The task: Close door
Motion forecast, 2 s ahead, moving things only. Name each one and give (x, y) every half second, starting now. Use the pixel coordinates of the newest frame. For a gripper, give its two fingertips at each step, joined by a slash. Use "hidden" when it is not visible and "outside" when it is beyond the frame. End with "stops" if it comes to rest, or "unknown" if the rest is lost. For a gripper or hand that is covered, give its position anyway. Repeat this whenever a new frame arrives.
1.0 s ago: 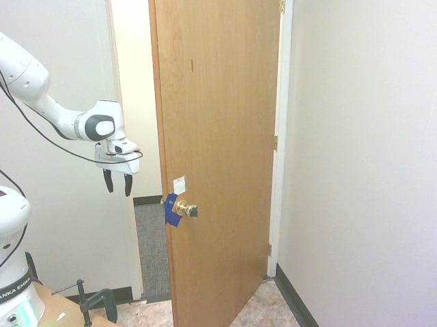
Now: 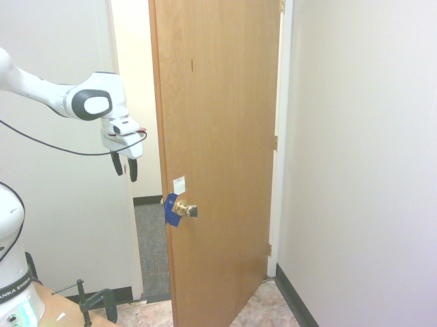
wooden door: (218, 155) (213, 154) (208, 152) (202, 150) (197, 141)
robot gripper: (120, 174)/(134, 181) (131, 172)/(144, 179) (142, 170)/(153, 176) (143, 167)/(154, 173) (106, 163)/(119, 166)

